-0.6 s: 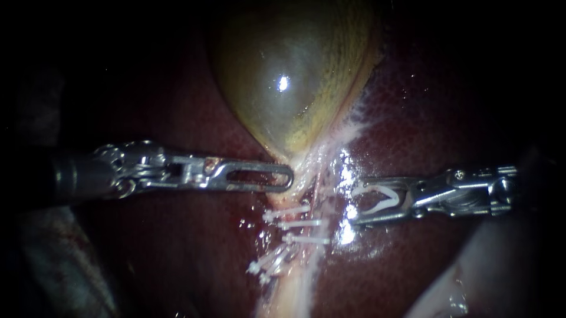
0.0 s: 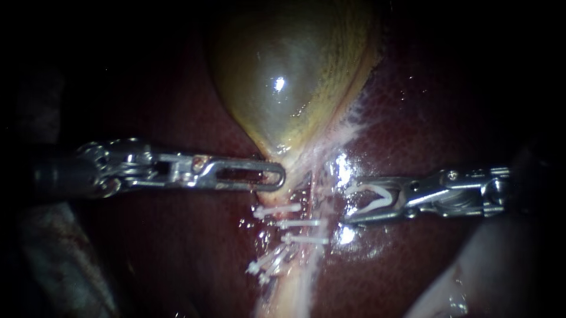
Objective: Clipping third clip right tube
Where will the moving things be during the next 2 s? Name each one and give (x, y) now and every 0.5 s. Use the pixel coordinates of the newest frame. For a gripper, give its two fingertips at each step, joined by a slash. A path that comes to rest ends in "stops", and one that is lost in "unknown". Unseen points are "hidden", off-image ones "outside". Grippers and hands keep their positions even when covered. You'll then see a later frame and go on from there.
white surgical clip: (370, 199) (344, 195) (329, 194) (317, 193) (305, 193)
white surgical clip: (277, 210) (263, 207) stops
left gripper: (285, 174)/(283, 180) (271, 173)/(270, 179) stops
right gripper: (347, 184)/(342, 223) (322, 182)/(316, 217) (308, 181)/(303, 214) (296, 181)/(292, 212) (284, 180)/(281, 211)

